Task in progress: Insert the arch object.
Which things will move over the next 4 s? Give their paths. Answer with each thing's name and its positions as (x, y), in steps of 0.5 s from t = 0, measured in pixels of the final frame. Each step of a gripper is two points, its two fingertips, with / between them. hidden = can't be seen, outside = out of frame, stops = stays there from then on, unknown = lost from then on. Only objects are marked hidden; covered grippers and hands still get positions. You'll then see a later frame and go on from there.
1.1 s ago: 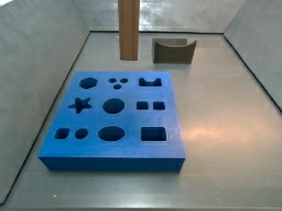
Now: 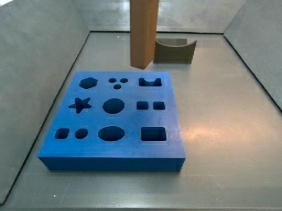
brown arch peg: (143, 27) (144, 36) (145, 45) (149, 46) (154, 46) (154, 47) (153, 50) (147, 62) (148, 70)
robot gripper: outside outside (151, 31)/(141, 26) (152, 32)/(148, 26) (154, 34)/(155, 27) (154, 35)/(154, 29) (153, 38)/(153, 31) (148, 48)/(148, 41) (149, 57)/(149, 49)

